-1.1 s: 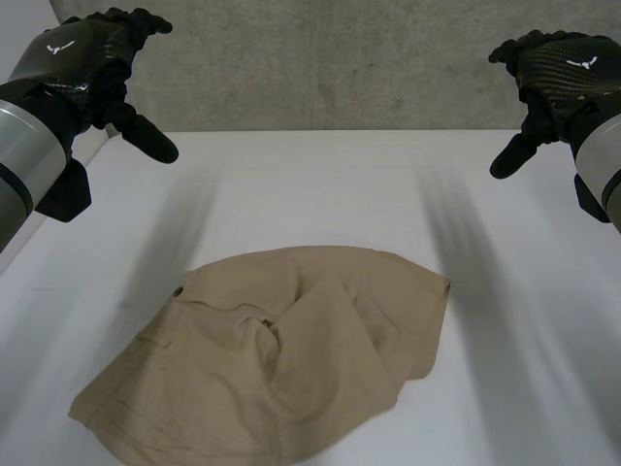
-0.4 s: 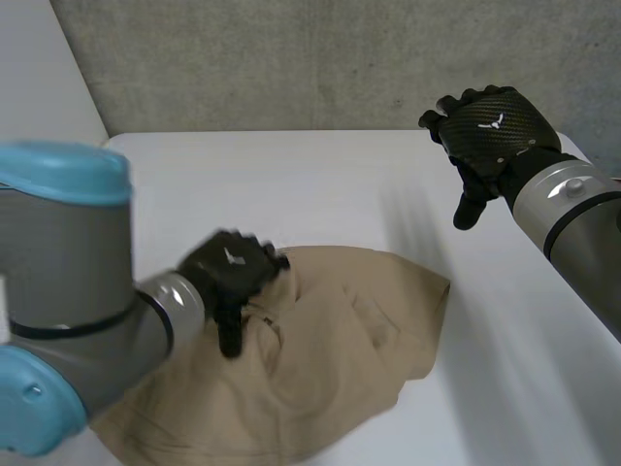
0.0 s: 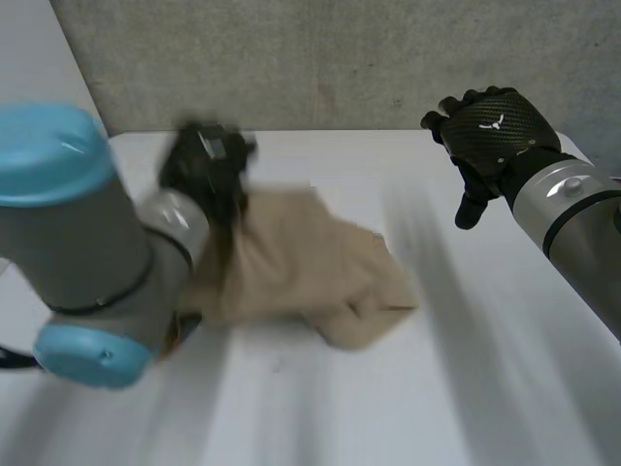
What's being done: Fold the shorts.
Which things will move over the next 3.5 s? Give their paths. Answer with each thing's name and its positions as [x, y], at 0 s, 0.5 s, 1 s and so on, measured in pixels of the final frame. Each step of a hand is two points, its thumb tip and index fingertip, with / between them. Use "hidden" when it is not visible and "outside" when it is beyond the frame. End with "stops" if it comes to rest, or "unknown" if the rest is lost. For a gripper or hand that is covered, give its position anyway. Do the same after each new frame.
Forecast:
tan shorts: [278, 268] [246, 124] [345, 316] [346, 316] [310, 287] [170, 197] [231, 334] [231, 334]
left robot hand: [237, 215]/[252, 148] [317, 184]/[354, 84] [251, 274]/[305, 167] [200, 400]/[233, 317] [217, 401]/[241, 342] outside [408, 366]/[456, 282] [210, 295]/[236, 209]
right robot hand: [464, 225]/[424, 124] [473, 202]/[435, 95] [481, 209]/[446, 106] [466, 232]/[424, 134] [465, 232]/[423, 133] [469, 222]/[428, 122] [472, 217]/[431, 116] [437, 298]/[379, 215]

